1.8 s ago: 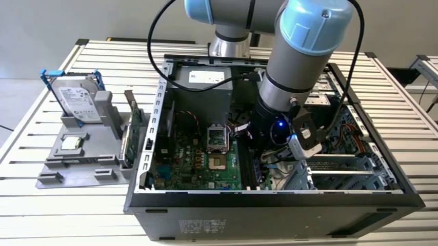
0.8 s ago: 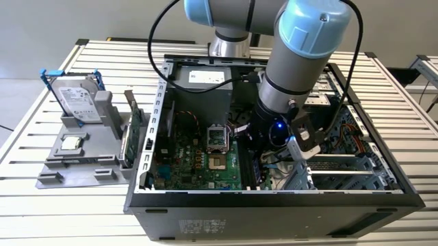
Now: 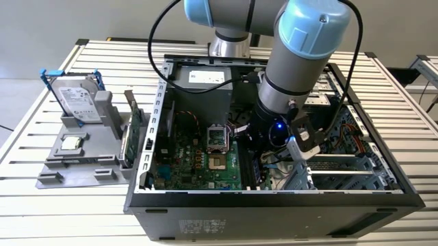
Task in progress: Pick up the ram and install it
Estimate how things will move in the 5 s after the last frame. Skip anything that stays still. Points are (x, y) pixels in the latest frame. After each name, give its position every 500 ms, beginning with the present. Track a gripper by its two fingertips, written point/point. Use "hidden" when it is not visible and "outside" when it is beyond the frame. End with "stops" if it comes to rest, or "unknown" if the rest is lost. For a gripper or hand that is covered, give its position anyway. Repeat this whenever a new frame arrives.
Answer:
gripper: (255, 157)/(255, 157) (275, 154)/(238, 153) (276, 153)/(238, 152) (278, 149)/(239, 147) (278, 147)/(240, 146) (258, 150)/(258, 150) stops

